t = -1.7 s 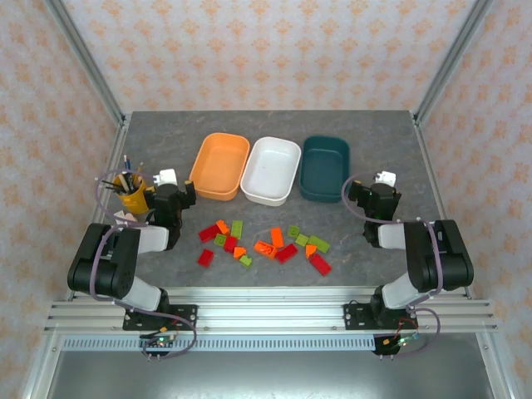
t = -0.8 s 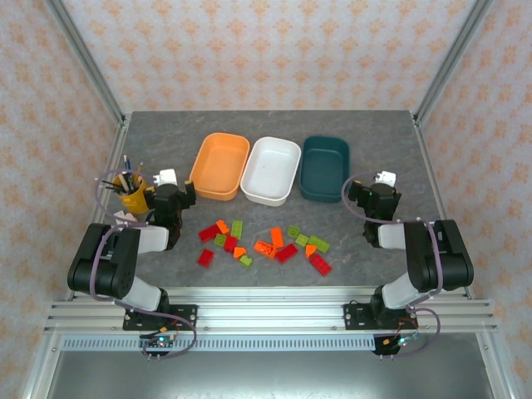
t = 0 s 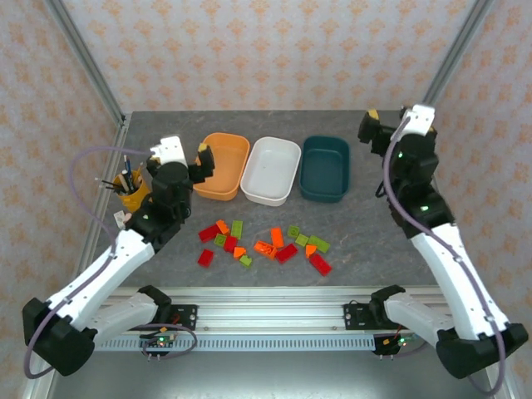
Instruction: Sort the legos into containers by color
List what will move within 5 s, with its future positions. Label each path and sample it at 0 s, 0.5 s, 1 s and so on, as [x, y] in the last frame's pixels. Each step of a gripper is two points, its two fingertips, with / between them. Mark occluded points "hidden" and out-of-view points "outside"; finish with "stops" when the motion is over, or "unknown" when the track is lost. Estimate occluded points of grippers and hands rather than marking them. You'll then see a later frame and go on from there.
long red brick: [320, 263] [320, 263] [320, 263] [320, 263] [320, 263] [319, 267] [318, 252] [326, 184] [325, 178] stops
robot's left gripper: [164, 152]/[199, 146] [168, 172]/[200, 157] [204, 216]/[236, 215] [213, 232]/[244, 234] [211, 234]/[242, 235] [211, 235]/[242, 234] [215, 233]/[246, 233] [219, 196]/[250, 185] [227, 181]/[257, 169] [225, 185]/[255, 172] [211, 221]/[239, 210]
robot's right gripper: [377, 113]/[417, 123] [351, 173]/[385, 178] [314, 241]/[341, 234] [312, 266]/[336, 257] [311, 265]/[328, 260] [312, 265]/[323, 262] [312, 244]/[321, 243] [323, 176]/[332, 177] [323, 172]/[331, 173] [319, 163]/[335, 166] [314, 160]/[333, 162]

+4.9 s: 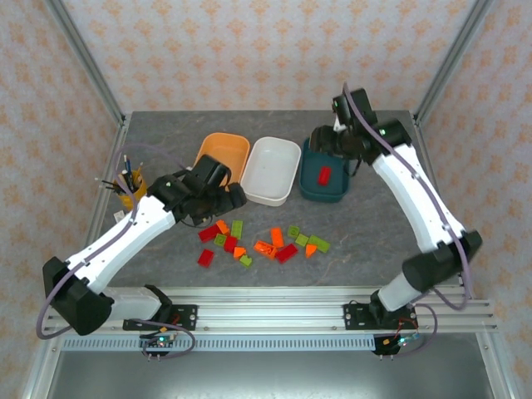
green rectangular brick: [237, 229] [237, 229] [237, 229] [237, 229] [238, 229] [238, 229] [240, 224] [239, 212] [224, 183] [221, 175] [220, 175]
robot's left gripper: [210, 212]/[239, 199] [216, 233]/[243, 227] [229, 219]/[248, 218] [232, 223]/[249, 222] [232, 220]/[249, 219] [230, 227]/[247, 226] [236, 228]/[246, 228] [236, 203]/[246, 203] [213, 165]/[222, 164] [212, 172]/[227, 171] [204, 148]/[227, 142]
robot's right gripper: [317, 143]/[335, 146] [308, 221]/[325, 221] [302, 229]/[317, 230] [299, 226]/[314, 229] [298, 227]/[313, 229] [297, 227]/[312, 230] [297, 227]/[312, 229] [297, 206]/[314, 210] [267, 151]/[292, 163] [266, 164]/[292, 176] [283, 176]/[308, 183]

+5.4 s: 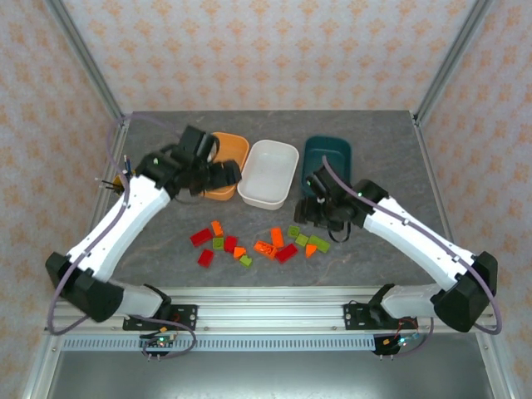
rounded orange brick: [310, 250] [310, 250] [310, 250] [310, 250] hidden hidden [267, 180] stops
robot's left gripper: [210, 183]/[235, 175] [218, 241]/[242, 237] [219, 240]/[243, 236] [219, 240]/[243, 237] [219, 221]/[243, 214] [206, 183]/[228, 169] [193, 201]/[216, 187] [182, 216]/[205, 203] [198, 228]/[213, 219] [211, 230]/[222, 224] [214, 230]/[223, 226]
robot's right gripper: [300, 217]/[321, 221] [309, 251]/[326, 256] [305, 251]/[317, 254] [308, 252]/[317, 254] [294, 216]/[303, 217] [261, 181]/[268, 181] [258, 177]/[272, 178] [266, 161]/[283, 160] [275, 232]/[289, 228] stops

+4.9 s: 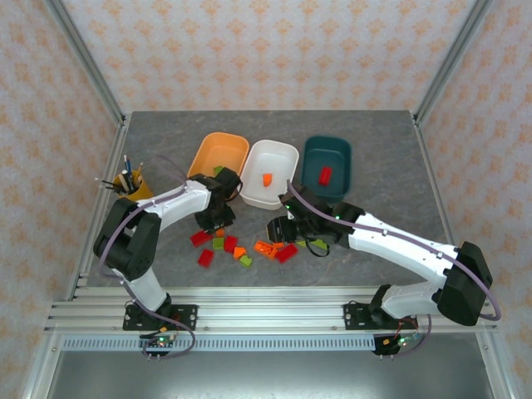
short orange brick: [219, 229] [228, 212] [252, 185] [259, 188] [258, 193] stops
long red brick: [286, 254] [286, 254] [286, 254] [286, 254] [286, 254] [286, 254] [286, 253] [293, 238] [320, 183] [316, 181] [312, 181]
robot's left gripper: [214, 231]/[223, 226] [216, 227]/[222, 224] [250, 174]/[257, 172] [253, 192]/[261, 191] [249, 180]/[268, 178] [214, 214]/[237, 211] [208, 222]/[230, 219] [208, 223]/[230, 219] [223, 208]/[245, 203] [230, 203]/[251, 198] [225, 212]/[247, 206]
robot's right gripper: [272, 232]/[286, 229] [275, 231]/[288, 228] [299, 189]/[322, 194] [300, 190]/[324, 198] [303, 218]/[322, 226] [291, 240]/[303, 254] [289, 244]/[296, 256] [291, 239]/[295, 247] [329, 167]/[337, 171] [312, 176]/[320, 177] [309, 169]/[324, 173]

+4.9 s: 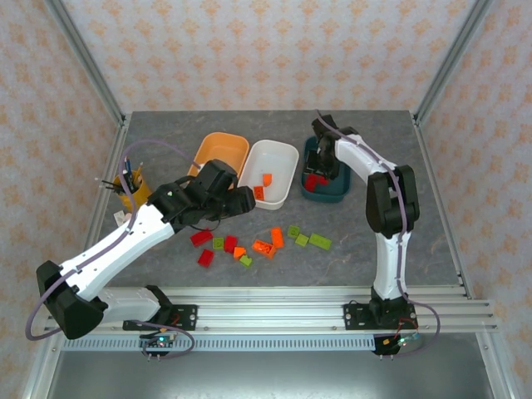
green square brick: [218, 244] [218, 244] hidden hidden hidden hidden hidden [205, 182] stops
robot's left gripper: [228, 206]/[250, 200] [206, 246]/[227, 235] [214, 246]/[224, 227] [216, 252]/[220, 234] [219, 248]/[221, 239] [210, 199]/[214, 190] [202, 175]/[210, 171] [201, 183]/[213, 179] [192, 163]/[211, 154] [142, 224]/[165, 207] [112, 249]/[134, 228]
robot's right gripper: [308, 172]/[323, 176] [288, 190]/[304, 191] [279, 227]/[295, 226] [275, 230]/[293, 228] [274, 228]/[293, 225] [277, 216]/[297, 216] [275, 198]/[295, 201] [279, 194]/[298, 200] [279, 193]/[300, 194] [204, 238]/[229, 224] [191, 243]/[217, 228]

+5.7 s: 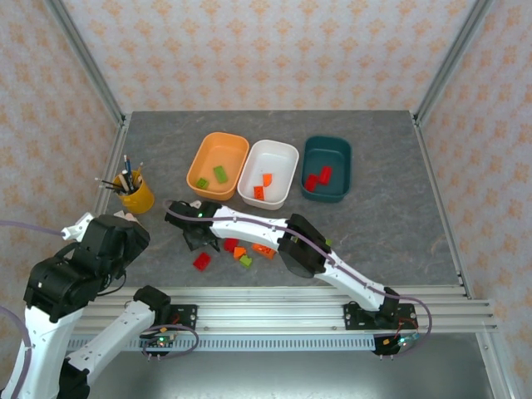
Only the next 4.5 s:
small orange brick: [239, 252] [239, 252] [239, 252] [239, 252] [239, 252] [239, 252] [239, 252] hidden hidden [260, 184]
robot's left gripper: [115, 252]/[138, 231] [175, 233]/[196, 219] [236, 205]/[259, 199] [242, 201]/[266, 195] [224, 212]/[248, 204] [216, 240]/[240, 232] [228, 255]/[251, 249] [231, 257]/[247, 253] [233, 251]/[243, 249] [252, 191]/[263, 188]
robot's right gripper: [197, 241]/[213, 232] [253, 178]/[272, 177] [321, 183]/[337, 187] [317, 187]/[336, 192] [310, 158]/[333, 163] [298, 212]/[321, 210] [295, 244]/[317, 241] [294, 244]/[316, 241] [291, 243]/[313, 240] [290, 192]/[313, 193]

